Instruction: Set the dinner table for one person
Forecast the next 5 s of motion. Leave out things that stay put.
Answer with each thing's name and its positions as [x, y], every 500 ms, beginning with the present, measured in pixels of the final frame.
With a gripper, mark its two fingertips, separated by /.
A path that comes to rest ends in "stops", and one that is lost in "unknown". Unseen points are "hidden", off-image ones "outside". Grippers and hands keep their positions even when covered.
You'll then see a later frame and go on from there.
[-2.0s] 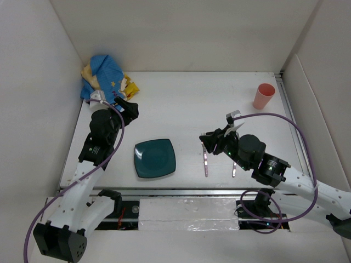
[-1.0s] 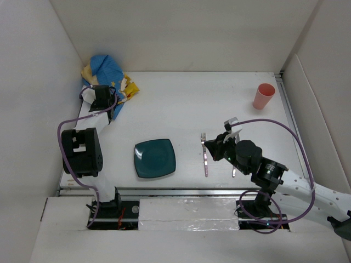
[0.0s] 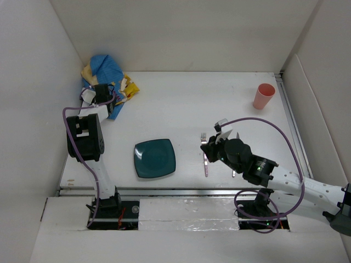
blue Pikachu placemat: [108, 85] [108, 85] [114, 88] [134, 91] [161, 76] [154, 84] [154, 92] [154, 92] [149, 90] [157, 90] [177, 90]
robot's left gripper: [110, 105]/[112, 99] [107, 100]/[108, 99] [119, 71]/[120, 70] [144, 29]/[145, 28] [134, 29]/[135, 28] [131, 35]/[132, 34] [131, 46]/[132, 45] [128, 45]/[129, 44] [126, 46]/[127, 45] [112, 44]/[113, 43] [111, 56]/[112, 56]
robot's right gripper: [200, 146]/[200, 146] [193, 147]/[197, 146] [166, 143]/[176, 138] [163, 130]/[176, 125] [184, 118]/[190, 116] [188, 123]/[189, 123] [161, 132]/[170, 126] [162, 131]/[170, 127] [168, 129]/[168, 129] [223, 76]/[223, 76] [249, 59]/[249, 59]

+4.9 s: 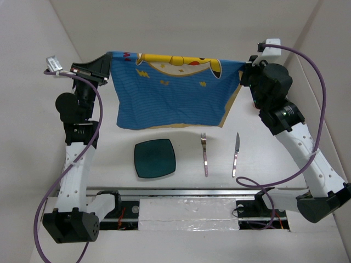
blue Pikachu placemat: [175, 90] [182, 89] [177, 56] [180, 82] [183, 98] stops
dark green square plate: [155, 158] [155, 158] [155, 158] [155, 158] [155, 158] [155, 158] [155, 158] [155, 158] [153, 158] [150, 155] [154, 138]
robot's left gripper: [108, 52]/[109, 51] [125, 51]/[125, 50] [122, 47]/[122, 46] [136, 115]/[137, 114] [133, 123]/[134, 118] [127, 110]/[131, 104] [145, 108]/[151, 104] [140, 113]/[142, 113] [133, 121]/[138, 121] [132, 121]/[138, 121] [129, 121]/[135, 121]
robot's right gripper: [247, 63]/[247, 63] [235, 52]/[235, 52] [236, 52]/[236, 52] [226, 103]/[226, 103] [228, 110]/[232, 110] [226, 116]/[227, 116] [223, 123]/[225, 124] [196, 135]/[196, 135] [170, 161]/[176, 160] [165, 161]/[165, 161] [171, 142]/[171, 142]

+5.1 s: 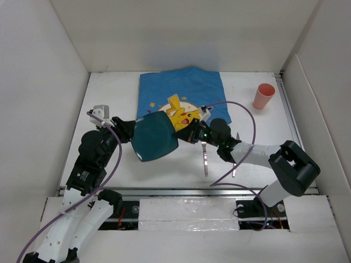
dark green square plate: [155, 136] [174, 96] [180, 99] [181, 103] stops
pink-handled fork: [205, 155] [205, 155] [205, 155] [205, 155] [205, 155] [205, 155] [205, 155] [200, 149] [191, 139] [184, 101] [151, 97]
robot's right gripper: [173, 134]/[173, 134] [192, 88]/[192, 88] [195, 103]/[195, 103] [197, 102]/[199, 105] [214, 87]/[214, 87] [231, 108]/[231, 108] [204, 148]/[210, 148] [201, 160]/[205, 160] [193, 146]/[193, 146] [188, 104]/[188, 104] [150, 100]/[150, 100]

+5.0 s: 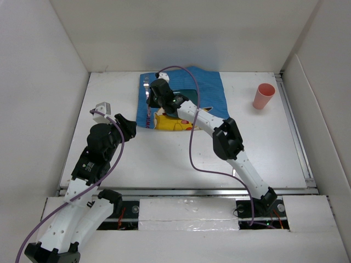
pink-handled fork: [148, 97] [151, 106] [154, 108] stops
pink-handled knife: [236, 155] [236, 155] [236, 155] [236, 155] [236, 155] [236, 155] [236, 155] [234, 154] [232, 154] [231, 149] [224, 113]
robot's right gripper: [149, 101]/[149, 101] [151, 107]/[151, 107] [155, 112]/[155, 112] [154, 112]/[161, 113] [198, 108]/[198, 108] [233, 144]/[241, 148] [236, 158]/[242, 162] [232, 158]/[236, 159] [229, 160]/[235, 162] [232, 161]/[232, 161] [220, 112]/[220, 112]

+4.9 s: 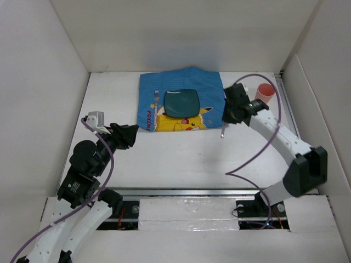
pink-handled knife: [226, 115] [207, 103] stops
pink cup: [264, 96] [264, 96] [264, 96] [264, 96] [264, 96] [264, 96] [262, 93] [250, 74] [227, 62] [218, 71] [217, 70]
robot's left gripper: [129, 125]/[138, 125] [130, 125]/[139, 124] [131, 125]/[140, 124] [131, 125]/[140, 124] [131, 125]/[140, 124] [131, 125]/[140, 125] [132, 125]/[141, 125] [134, 125]/[143, 125] stops
robot's right gripper: [225, 120]/[225, 120] [208, 107]/[208, 107] [207, 108]/[207, 108] [207, 110]/[214, 110] [251, 70]/[251, 70] [255, 87]/[264, 90] [258, 84]/[263, 86] [256, 78]/[256, 78] [222, 55]/[222, 55] [212, 66]/[212, 66] [212, 65]/[212, 65]

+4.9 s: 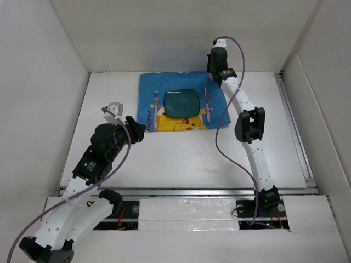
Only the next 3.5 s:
robot's left gripper: [136, 125]/[145, 125] [136, 125]/[145, 125] [136, 125]/[145, 125] [137, 125]/[145, 125] [138, 126]/[146, 126] [138, 126]/[146, 126] [131, 125]/[144, 124] [108, 124]/[122, 121]
robot's right gripper: [212, 65]/[212, 65] [212, 68]/[212, 68] [214, 69]/[214, 69] [213, 69]/[213, 69] [211, 69]/[216, 68] [206, 64]/[218, 64] [222, 55]/[241, 56] [256, 113]/[273, 116]

